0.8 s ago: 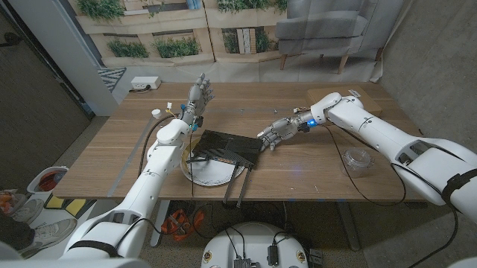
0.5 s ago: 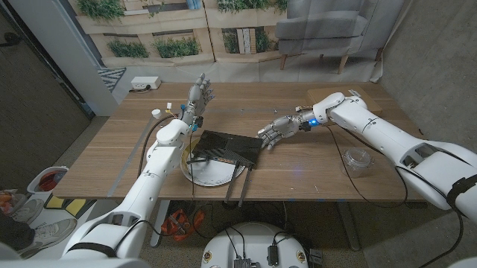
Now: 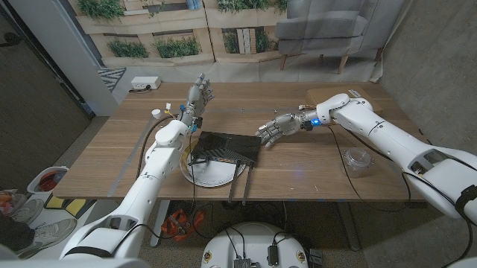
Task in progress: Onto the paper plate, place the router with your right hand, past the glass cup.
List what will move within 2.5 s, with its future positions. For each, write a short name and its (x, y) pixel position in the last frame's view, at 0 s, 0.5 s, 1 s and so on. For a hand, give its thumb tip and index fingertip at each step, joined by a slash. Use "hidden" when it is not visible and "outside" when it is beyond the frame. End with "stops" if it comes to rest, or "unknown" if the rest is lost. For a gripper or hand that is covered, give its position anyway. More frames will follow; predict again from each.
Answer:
right robot hand: (266, 146)/(256, 135) (265, 142)/(257, 130) (266, 137)/(259, 126) (265, 132)/(259, 121) (265, 127)/(259, 115) (268, 122)/(262, 112)

